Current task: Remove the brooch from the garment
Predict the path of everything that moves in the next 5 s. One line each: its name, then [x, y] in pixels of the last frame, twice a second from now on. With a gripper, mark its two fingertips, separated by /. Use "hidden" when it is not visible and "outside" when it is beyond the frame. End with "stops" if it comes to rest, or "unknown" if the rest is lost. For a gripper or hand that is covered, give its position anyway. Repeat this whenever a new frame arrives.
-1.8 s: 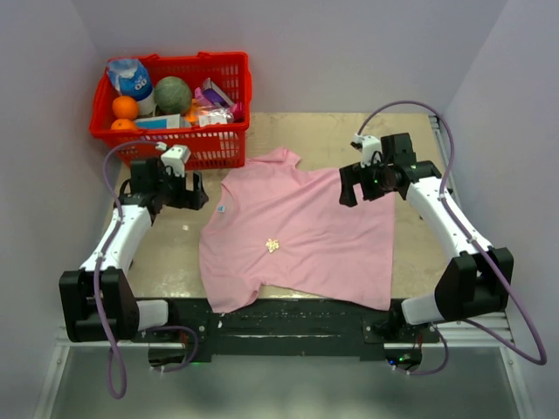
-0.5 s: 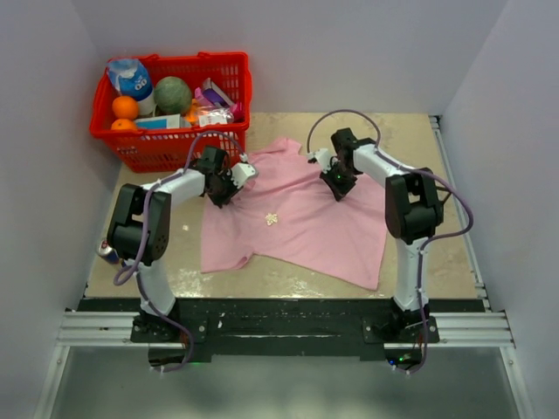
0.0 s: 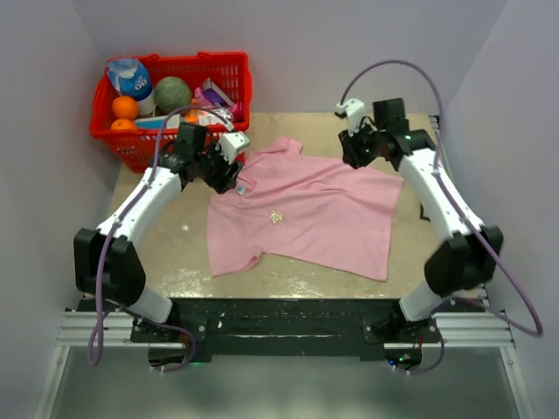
robot's left gripper: [225, 174]/[235, 187] [268, 197]/[281, 211] [267, 207]/[280, 221] [274, 209]/[285, 221] [275, 209]/[285, 219] [276, 206]/[285, 216] [273, 206]/[282, 216] [268, 204]/[276, 214] [265, 211]/[272, 216] [269, 213]/[276, 218] [272, 219]/[275, 220]
robot's right gripper: [344, 161]/[350, 157] [316, 176]/[337, 168] [325, 195]/[347, 187] [325, 223]/[348, 220] [326, 226]/[348, 224] [326, 232]/[350, 231] [326, 228]/[349, 228] stops

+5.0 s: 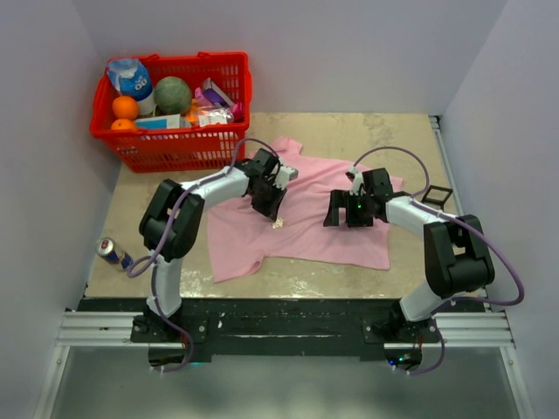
gold brooch: [278, 223] [282, 223] hidden hidden hidden [291, 240] stops
robot's left gripper: [273, 219]/[275, 220] [279, 217]/[280, 218] [277, 206]/[278, 207] [285, 226]/[285, 226] [289, 248]/[292, 260] [270, 182]/[281, 194] [266, 238]/[267, 239] [268, 242]/[268, 242] [250, 237]/[250, 237] [262, 229]/[262, 229] [265, 250]/[265, 250]
robot's right gripper: [325, 225]/[349, 225] [325, 225]/[349, 225] [325, 202]/[348, 198] [337, 182]/[361, 181] [333, 181]/[356, 180] [317, 212]/[337, 204] [297, 243]/[312, 233] [291, 238]/[306, 231] [292, 235]/[308, 227] [301, 236]/[317, 226] [304, 237]/[314, 226]

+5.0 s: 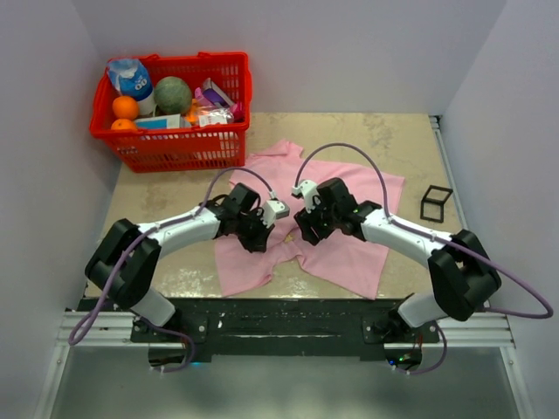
robot's left gripper: [265, 249]/[265, 249] [271, 249]/[271, 249] [282, 242]/[282, 242] [272, 235]/[274, 236] [271, 237]/[271, 237] [271, 236]/[271, 236] [272, 236]/[272, 236] [272, 236]/[272, 236] [271, 236]/[271, 236] [267, 229]/[267, 229] [281, 228]/[281, 228]
robot's right gripper: [304, 237]/[315, 226] [308, 233]/[316, 218] [300, 236]/[305, 219] [289, 241]/[301, 226] [282, 247]/[290, 238] [290, 234]/[295, 232] [284, 240]/[288, 239] [286, 233]/[289, 233] [290, 235]/[290, 235] [293, 220]/[293, 220] [291, 226]/[291, 226]

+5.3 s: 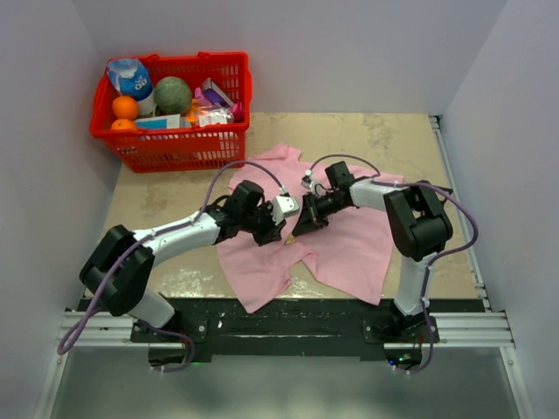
robot's left gripper: [279, 234]/[281, 239] [272, 240]/[276, 248] [272, 236]/[272, 236] [276, 229]/[276, 229] [286, 220]/[286, 220] [286, 230]/[286, 230] [292, 224]/[292, 224] [288, 234]/[288, 234] [293, 221]/[293, 221] stops
robot's right gripper: [293, 234]/[293, 234] [292, 236]/[292, 236] [292, 239]/[292, 239] [294, 240]/[294, 240] [292, 239]/[292, 239] [292, 220]/[292, 220] [292, 225]/[292, 225] [320, 204]/[332, 205] [299, 229]/[306, 232] [296, 231]/[301, 234] [296, 233]/[301, 236]

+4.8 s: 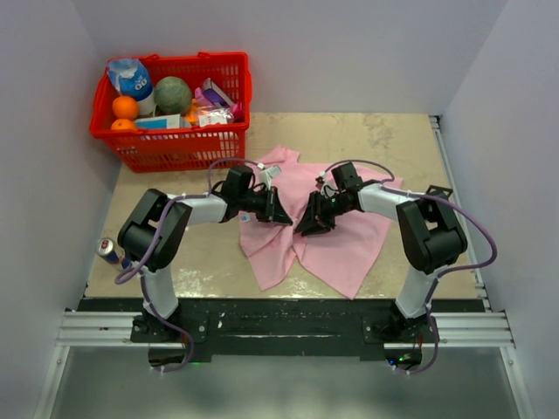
robot's left gripper: [292, 222]/[292, 222] [291, 223]/[291, 223] [288, 224]/[288, 224] [286, 222]/[286, 222] [285, 214]/[291, 217] [297, 227]/[297, 227] [289, 234]/[289, 234] [292, 237]/[292, 237] [295, 238]/[296, 238] [294, 237]/[294, 237] [295, 229]/[295, 229]

